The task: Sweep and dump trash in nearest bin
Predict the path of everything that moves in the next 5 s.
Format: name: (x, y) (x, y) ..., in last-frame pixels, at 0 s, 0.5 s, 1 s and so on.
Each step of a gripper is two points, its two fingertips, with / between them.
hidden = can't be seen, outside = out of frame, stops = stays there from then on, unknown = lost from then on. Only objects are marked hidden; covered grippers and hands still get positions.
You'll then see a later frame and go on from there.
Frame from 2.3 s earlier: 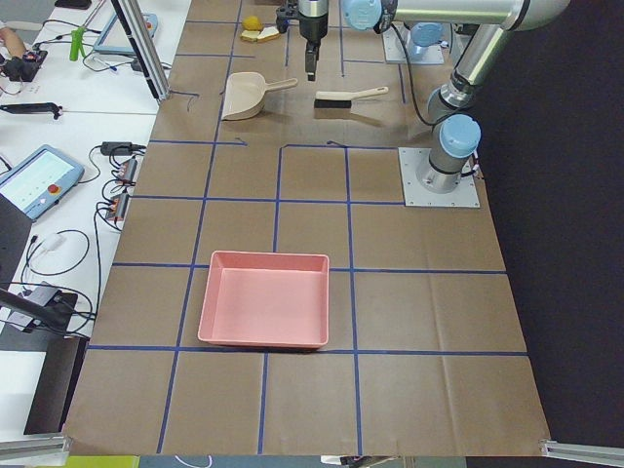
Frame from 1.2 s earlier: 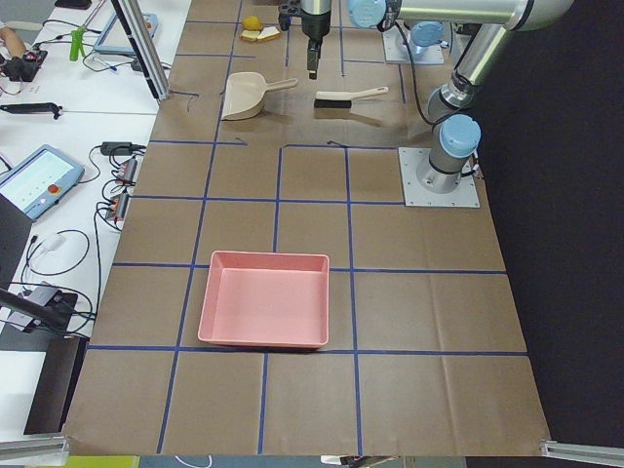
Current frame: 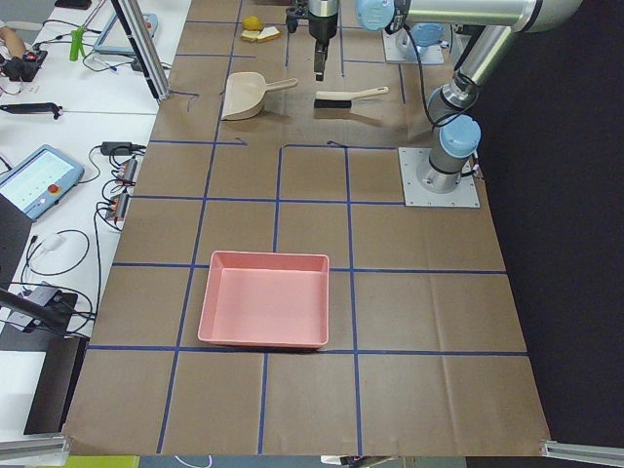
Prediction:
robot's left gripper: (320, 81)/(323, 63) (321, 81)/(322, 63) (325, 76)/(324, 58) (340, 76)/(338, 60) (347, 83)/(345, 67) (357, 94)/(354, 79) (361, 101)/(358, 85) (362, 103)/(360, 87) (363, 105)/(361, 89) stops

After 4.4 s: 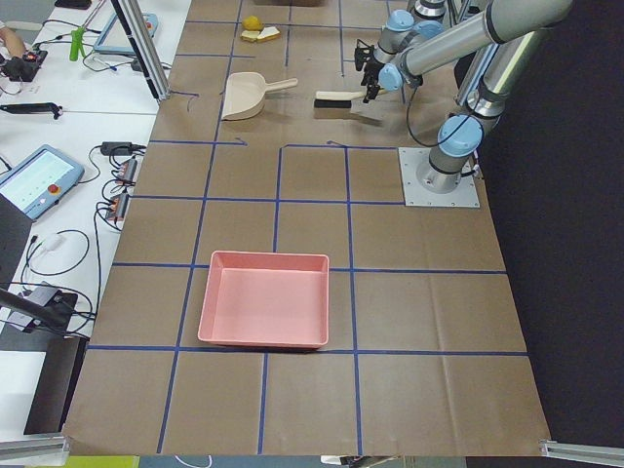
cream hand brush with black bristles: (345, 97) (345, 97) (345, 96) (346, 92) (346, 89) (333, 88) (319, 87) (304, 86) (296, 90) (299, 93) (302, 97)
robot's left gripper: (364, 105)/(361, 90) (365, 105)/(363, 92) (366, 104)/(364, 93) (365, 101)/(365, 96) (365, 94)/(365, 89) (364, 94)/(362, 89) (349, 86)/(348, 81) (329, 86)/(329, 81) (320, 90)/(320, 85) (324, 90)/(323, 85) (328, 93)/(328, 88)
robot's right gripper: outside outside outside outside outside outside outside outside (291, 1)/outside (269, 31)/(271, 17) (263, 63)/(266, 49)

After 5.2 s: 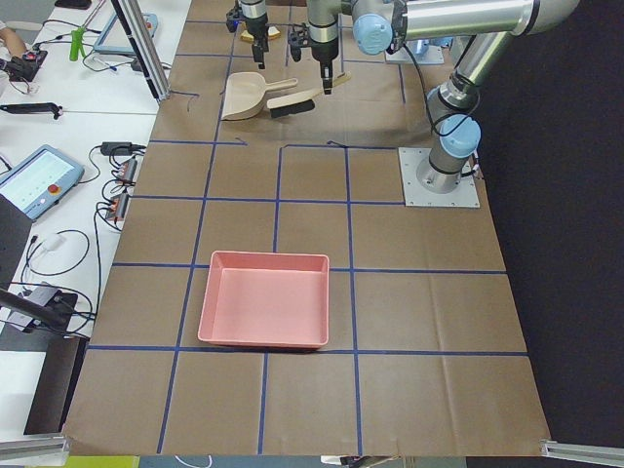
beige dustpan: (251, 95) (251, 95) (251, 95) (251, 95) (251, 95) (251, 95) (251, 95) (248, 86) (244, 70) (245, 46) (252, 28)
robot's right gripper: (263, 76)/(267, 60) (270, 89)/(273, 73) (273, 96)/(276, 81) (272, 98)/(276, 83) (272, 96)/(276, 82) (273, 99)/(276, 84) (274, 98)/(276, 88) (274, 93)/(276, 88) (267, 73)/(268, 68) (266, 47)/(268, 42) (276, 13)/(276, 8)

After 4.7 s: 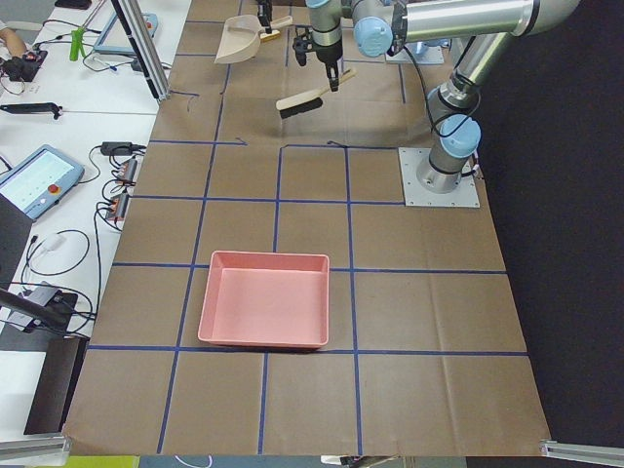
cream hand brush with black bristles: (310, 97) (307, 87) (304, 78) (293, 63) (279, 46) (271, 34) (264, 33) (256, 31) (253, 31) (256, 35) (260, 36)
beige dustpan: (245, 38) (255, 23) (266, 9) hidden hidden hidden hidden hidden (266, 12) stops
robot's left gripper: (335, 91)/(334, 86) (333, 84)/(332, 79) (330, 75)/(329, 69) (316, 64)/(316, 59) (298, 50)/(299, 45) (287, 39)/(289, 34) (274, 34)/(276, 30) (268, 38)/(270, 35) (269, 42)/(271, 39) (271, 43)/(272, 41) (275, 44)/(276, 42)
robot's right gripper: (269, 38)/(270, 33) (279, 2)/outside outside outside outside outside outside outside outside outside outside

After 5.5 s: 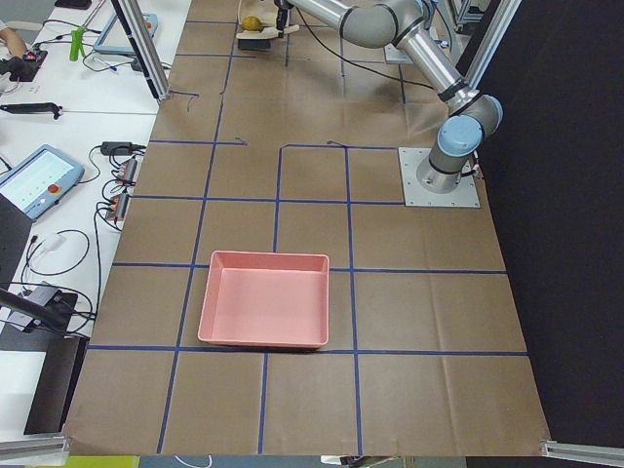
cream hand brush with black bristles: (263, 38) (268, 33) (273, 28) (275, 22) (276, 14) (277, 9) (281, 21) (284, 31) (286, 24) (287, 19) (286, 16)
round yellow fruit: (252, 23) (252, 20) (252, 16) (252, 13) (253, 10) (255, 7) stops
piece of bread: (268, 33) (269, 30) (271, 28) (271, 27) (272, 27) (272, 26) (273, 26) (273, 25) (273, 21) (273, 19) hidden
robot's left gripper: (279, 45)/(280, 42) (284, 43)/(285, 40) (288, 37)/(289, 34) (289, 28)/(290, 24) (295, 21)/(296, 16) (294, 21)/(295, 17) (296, 31)/(296, 27) (302, 37)/(301, 34) (305, 31)/(304, 27) (304, 16)/(303, 11) (303, 15)/(302, 11)

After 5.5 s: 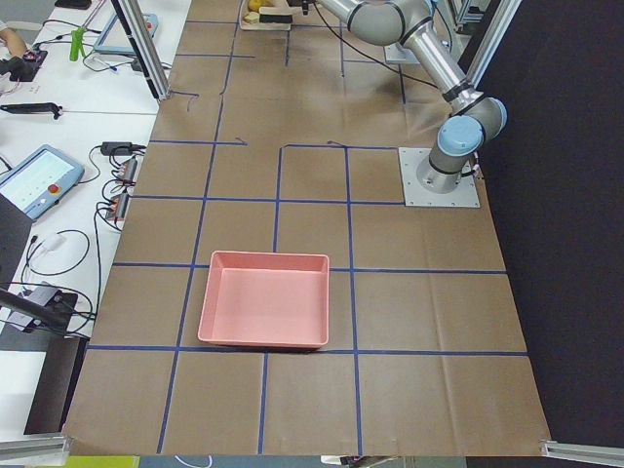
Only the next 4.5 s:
cream hand brush with black bristles: (286, 13) (279, 16) (275, 21) (300, 43) (329, 72) (346, 84) (356, 86) (358, 89) (360, 93) (361, 94)
beige dustpan: (264, 15) (264, 15) (264, 15) (262, 16) (261, 12) (263, 7) (266, 1) hidden hidden hidden
robot's left gripper: (303, 22)/(303, 19) (291, 20)/(291, 17) (295, 26)/(295, 23) (322, 45)/(321, 41) (352, 75)/(351, 72) (372, 89)/(371, 85) (377, 89)/(376, 84) (379, 92)/(378, 88) stops
robot's right gripper: outside outside outside (264, 1)/(258, 0) outside outside outside outside outside outside

